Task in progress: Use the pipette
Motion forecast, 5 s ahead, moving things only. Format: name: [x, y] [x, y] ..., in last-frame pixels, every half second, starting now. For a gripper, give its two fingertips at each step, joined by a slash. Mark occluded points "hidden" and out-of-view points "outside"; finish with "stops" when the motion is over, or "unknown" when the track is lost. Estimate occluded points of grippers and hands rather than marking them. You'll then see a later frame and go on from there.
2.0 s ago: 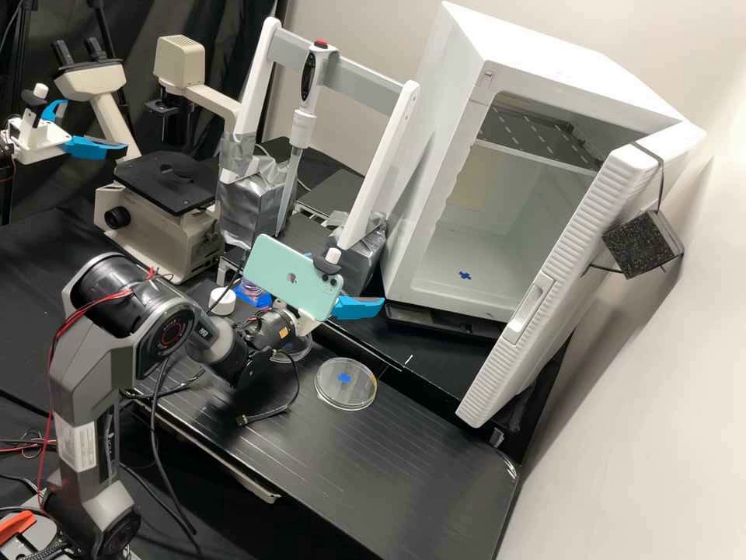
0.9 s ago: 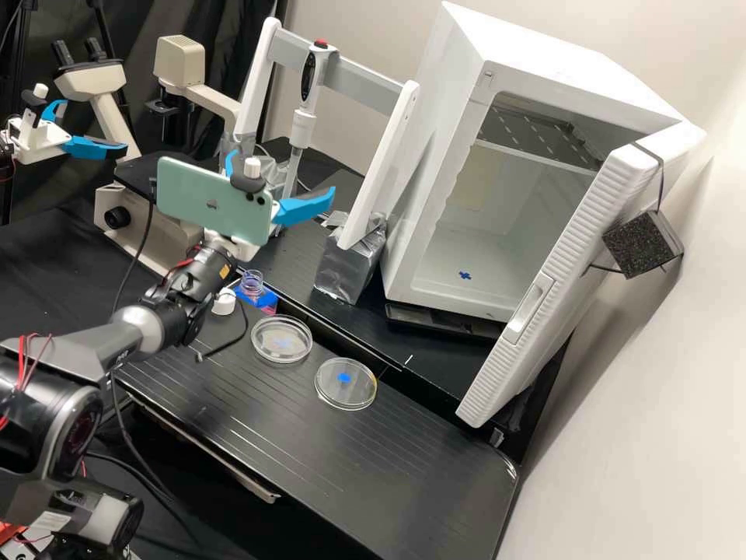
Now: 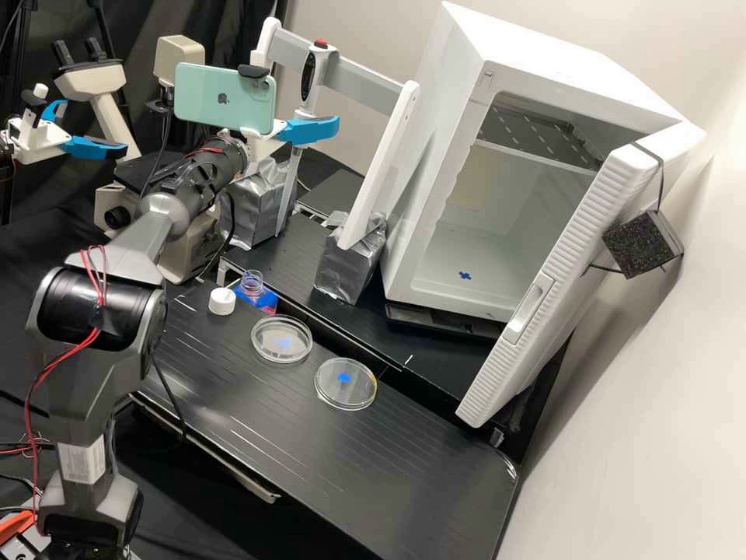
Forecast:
white pipette with red button: [303, 124] [303, 124] [303, 124] [303, 124] [303, 124] [305, 124] [306, 121] [308, 110] [326, 109] [323, 111] [313, 135]
robot's right gripper: [334, 122]/[253, 101] [316, 117]/[299, 113] [320, 119]/[303, 115] [323, 120]/[306, 116] [322, 122]/[305, 118] [321, 123]/[305, 119] [320, 122]/[303, 118] [326, 110]/[308, 105] [345, 107]/[328, 99] [341, 110]/[322, 100] [318, 149]/[300, 140]

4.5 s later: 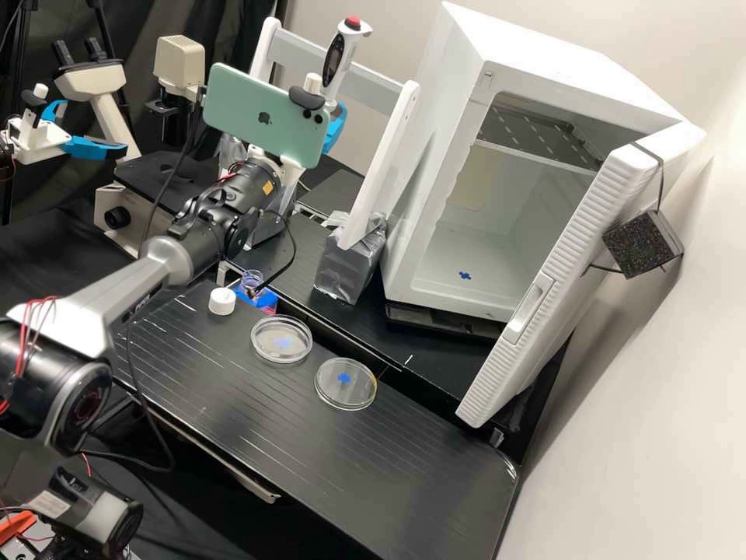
white pipette with red button: [323, 111] [313, 135] [304, 159] [298, 186] [286, 202] [263, 201] [260, 216] [261, 226] [264, 207] [270, 185] [277, 162]
robot's right gripper: [341, 110]/[322, 100] [318, 149]/[300, 140] [317, 166]/[300, 157] [316, 187]/[300, 178] [296, 198]/[280, 189] [279, 199]/[262, 192] [278, 214]/[261, 207] [278, 228]/[262, 221] [281, 209]/[264, 202] [278, 175]/[260, 167] [288, 158]/[268, 153]

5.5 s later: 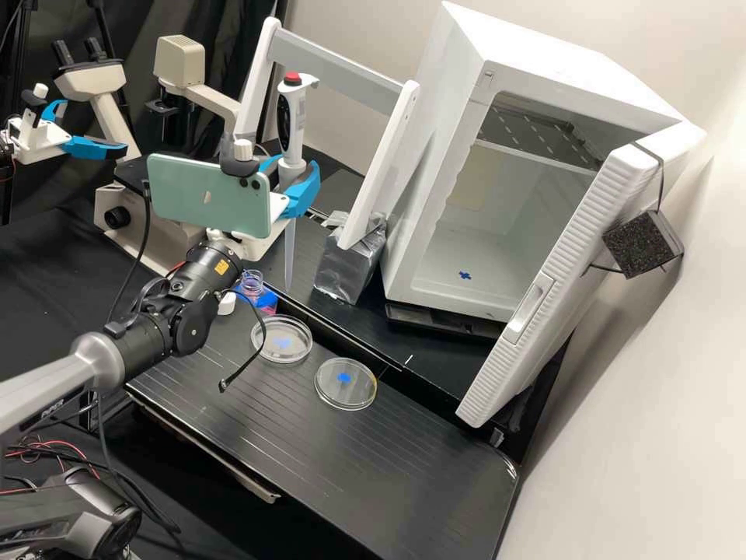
white pipette with red button: [291, 170] [283, 180] [277, 183] [273, 183] [284, 184] [297, 84] [297, 96] [297, 108] [299, 116] [303, 121] [306, 125]
robot's right gripper: [312, 169]/[292, 164] [307, 180]/[287, 177] [293, 181]/[274, 179] [294, 180]/[274, 178] [306, 181]/[286, 178] [323, 96]/[302, 92] [324, 75]/[304, 72] [311, 112]/[292, 107] [311, 110]/[293, 105] [323, 123]/[305, 117] [352, 138]/[265, 114]

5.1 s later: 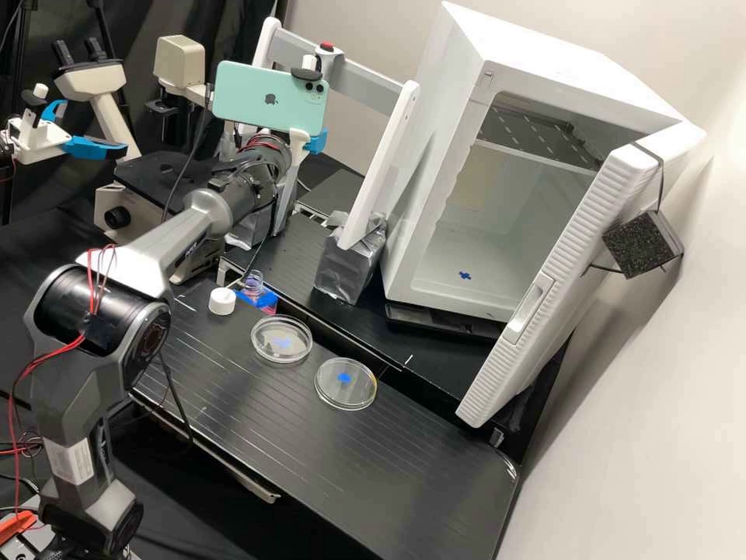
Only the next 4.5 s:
robot's right gripper: [349, 139]/[262, 115] [347, 161]/[258, 134] [347, 265]/[262, 220] [343, 300]/[260, 245] [367, 317]/[291, 255] [359, 294]/[277, 227] [328, 284]/[243, 224] [371, 327]/[341, 193] [359, 304]/[319, 174] [249, 216]/[147, 161]

